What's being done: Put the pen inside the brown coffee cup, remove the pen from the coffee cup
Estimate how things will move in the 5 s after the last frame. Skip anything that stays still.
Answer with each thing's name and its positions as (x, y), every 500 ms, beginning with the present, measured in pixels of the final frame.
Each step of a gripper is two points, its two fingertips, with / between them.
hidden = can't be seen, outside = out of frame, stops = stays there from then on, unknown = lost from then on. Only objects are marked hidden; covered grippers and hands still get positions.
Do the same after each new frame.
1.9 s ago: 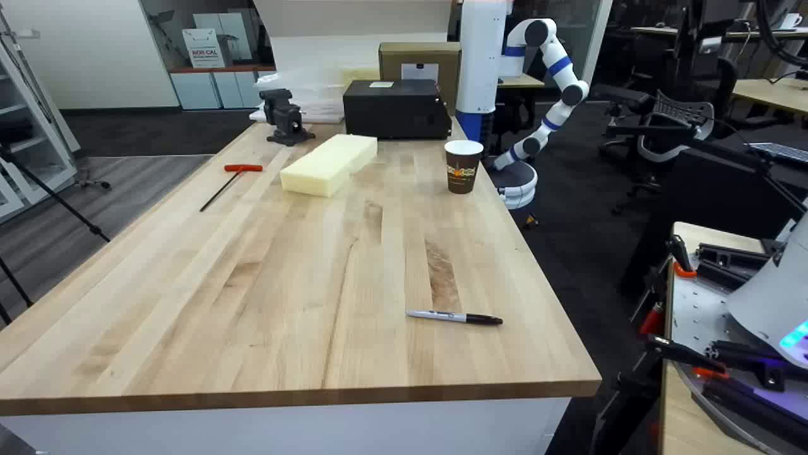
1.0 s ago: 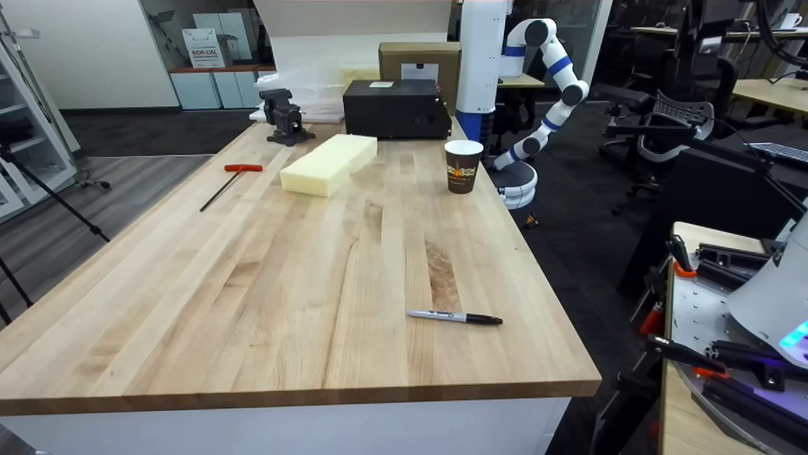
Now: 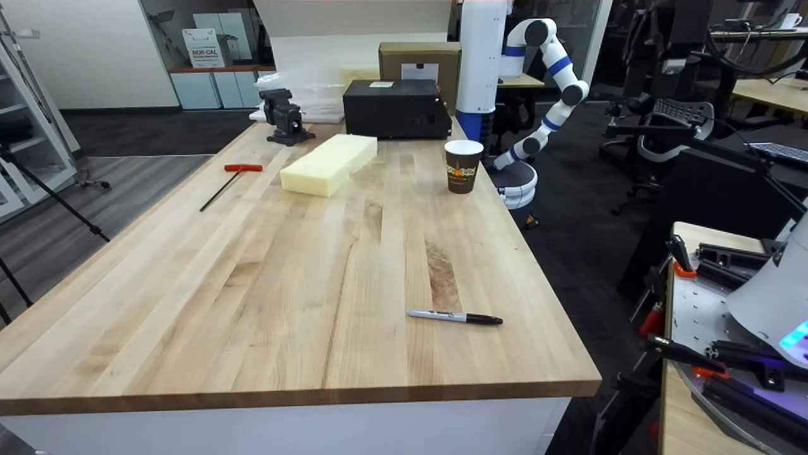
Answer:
grey marker pen with black cap: (454, 317) (454, 317) (454, 317) (454, 317) (454, 317) (454, 317) (454, 317) (455, 320) (455, 324) (439, 297) (428, 219)
black two-finger gripper: (626, 67)/(667, 83) (590, 128)/(633, 151) (553, 188)/(600, 218) (520, 241)/(566, 276) (498, 273)/(536, 311) (484, 292)/(520, 331) (475, 302)/(509, 339) (474, 316)/(492, 336) (474, 317)/(480, 324) (458, 289)/(464, 297) (447, 214)/(452, 220)

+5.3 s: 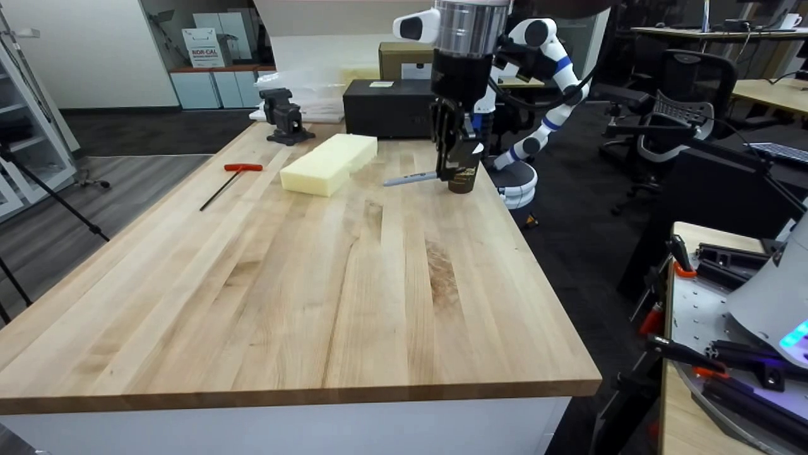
grey marker pen with black cap: (422, 177) (437, 132) (452, 117) (473, 115) (488, 122) (491, 141) (483, 146) (477, 148) (472, 148) (471, 154) (471, 159)
black two-finger gripper: (442, 173)/(446, 179) (458, 128)/(462, 133) (472, 112)/(476, 117) (491, 109)/(495, 114) (506, 114)/(510, 119) (508, 132)/(512, 137) (503, 138)/(507, 143) (497, 139)/(501, 144) (491, 138)/(494, 143) (473, 139)/(487, 137) (454, 129)/(476, 115)

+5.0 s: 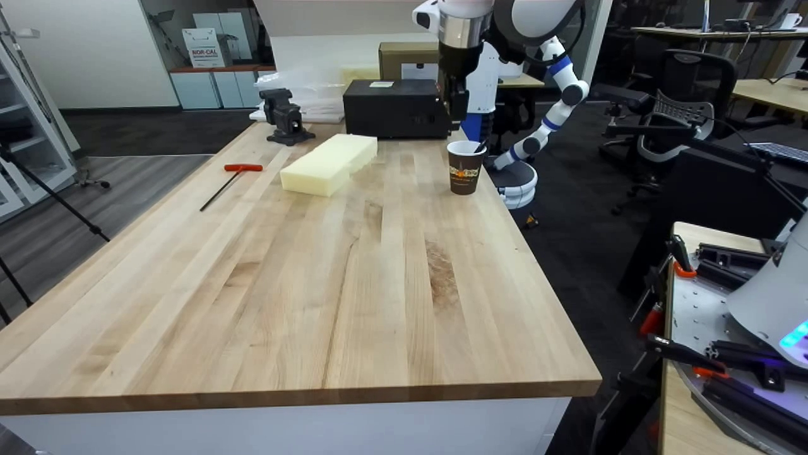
black two-finger gripper: (454, 129)/(476, 115) (453, 106)/(471, 93) (467, 111)/(495, 106) (482, 118)/(521, 123) (480, 120)/(518, 126) (478, 129)/(513, 135) (480, 137)/(509, 143) (481, 142)/(505, 148) stops

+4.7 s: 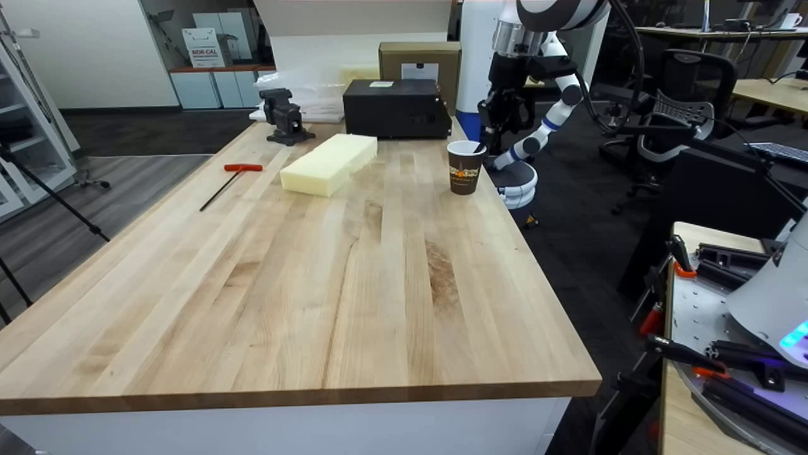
grey marker pen with black cap: (471, 159) (471, 159) (471, 159) (471, 159) (471, 159) (471, 159) (472, 159) (472, 156) (472, 152) (471, 143) (465, 128)
black two-finger gripper: (481, 144)/(501, 149) (478, 141)/(500, 146) (472, 135)/(496, 140) (473, 137)/(497, 142) (473, 139)/(497, 144) (478, 143)/(494, 146) (482, 144)/(488, 147) (482, 138)/(487, 141) (481, 132)/(486, 134) (480, 121)/(485, 123) (473, 106)/(478, 109)

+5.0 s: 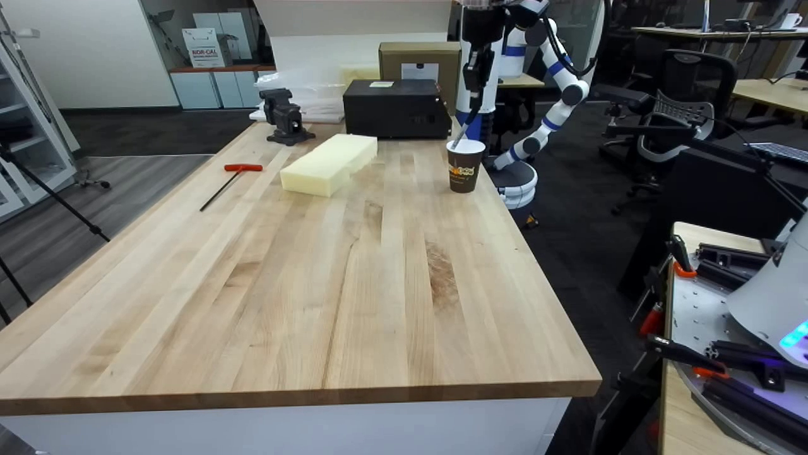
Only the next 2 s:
grey marker pen with black cap: (465, 128) (454, 110) (444, 130) (434, 174) (452, 291)
black two-finger gripper: (473, 106)/(478, 109) (464, 85)/(469, 87) (457, 101)/(463, 104) (450, 132)/(458, 135) (439, 172)/(451, 182)

